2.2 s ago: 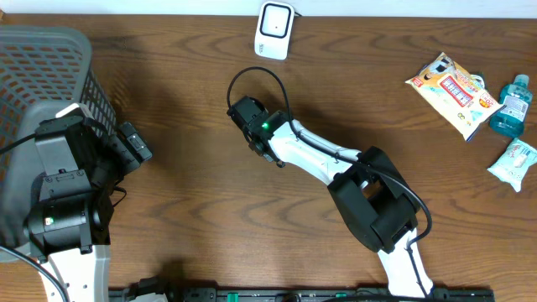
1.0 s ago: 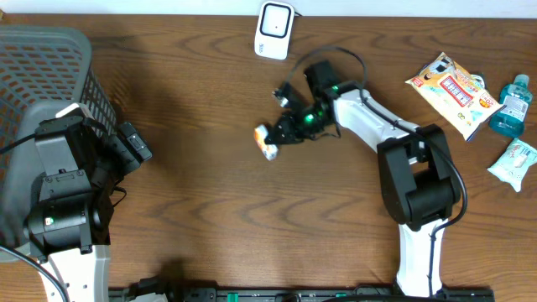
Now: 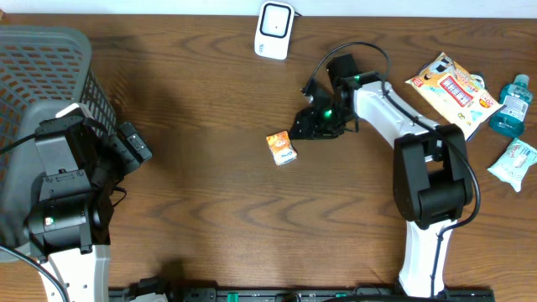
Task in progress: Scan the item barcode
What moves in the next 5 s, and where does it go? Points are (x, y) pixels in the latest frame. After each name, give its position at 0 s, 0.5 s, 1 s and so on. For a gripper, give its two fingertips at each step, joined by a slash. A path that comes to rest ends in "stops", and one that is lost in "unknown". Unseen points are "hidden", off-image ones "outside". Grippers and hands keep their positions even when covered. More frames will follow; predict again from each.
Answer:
small orange tissue pack: (281, 148) (281, 148) (278, 150) (280, 134) (276, 116) (271, 98) (273, 87) (285, 87) (285, 89) (283, 90) (282, 91)
robot's right gripper: (289, 137)/(305, 137) (281, 147)/(296, 145) (280, 151)/(280, 151) (282, 132)/(282, 132) (269, 98)/(269, 98) (267, 91)/(267, 91) (285, 84)/(285, 84) (289, 88)/(289, 88) (294, 91)/(294, 91) (293, 88)/(293, 88) (284, 92)/(284, 92)

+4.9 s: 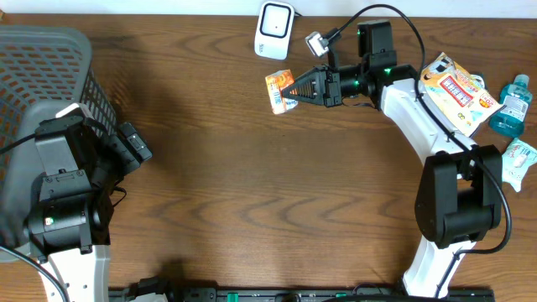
small orange tissue pack: (282, 91) (282, 91) (282, 91) (282, 91) (279, 91) (282, 91) (289, 87) (288, 94) (295, 80) hidden hidden
robot's right gripper: (284, 92)/(284, 92) (284, 92)/(284, 92) (284, 92)/(284, 92) (284, 92)/(284, 92) (282, 93)/(282, 93) (283, 92)/(283, 92) (293, 87)/(293, 87) (288, 91)/(288, 91) (306, 96)/(306, 96) (305, 38)/(305, 38) outside

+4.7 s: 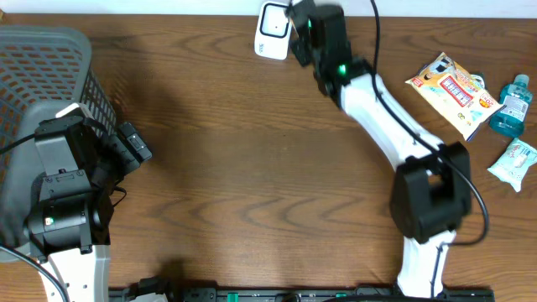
robot's right gripper: (304, 19)/(304, 19) (292, 6)/(292, 6) (281, 5)/(281, 5) (292, 10)/(292, 10) (440, 27)/(440, 27) (486, 89)/(486, 89) (497, 124)/(498, 125) (495, 125)/(505, 128) (514, 87)/outside (460, 73)/(511, 82) (434, 109)/(487, 111)

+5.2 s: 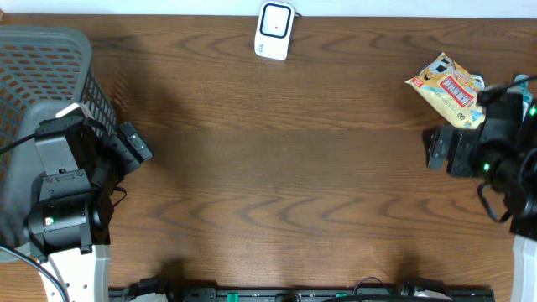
robot's right gripper: (425, 135)/(476, 139) (415, 166)/(464, 173) (416, 165)/(465, 172) (404, 158)/(449, 164) (400, 161)/(445, 162) (386, 170)/(432, 163) (387, 169)/(432, 165) (389, 172)/(434, 170) (388, 172)/(434, 169) (383, 173)/(429, 169) (382, 173)/(427, 169)

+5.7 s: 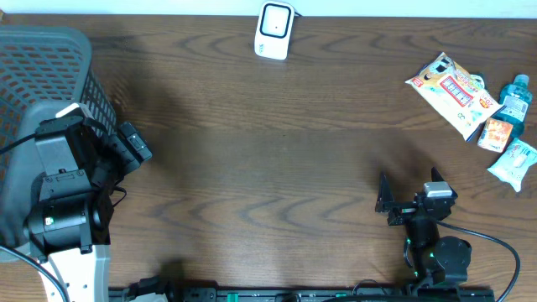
robot's left gripper: (93, 155)/(135, 130) (93, 155)/(135, 130) (93, 155)/(135, 130) (93, 157)/(135, 133) (108, 177)/(150, 157) (135, 157)/(179, 156) (148, 161)/(193, 168) (138, 158)/(186, 165) (135, 160)/(182, 163) (135, 161)/(181, 162) (147, 171)/(189, 171)

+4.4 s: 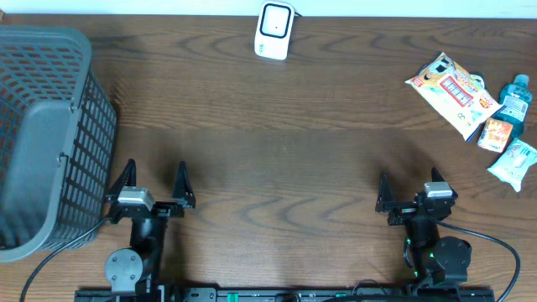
robot's left gripper: (134, 160)/(180, 161) (147, 169)/(190, 170) (144, 172)/(186, 171) (149, 170)/(192, 173) stops

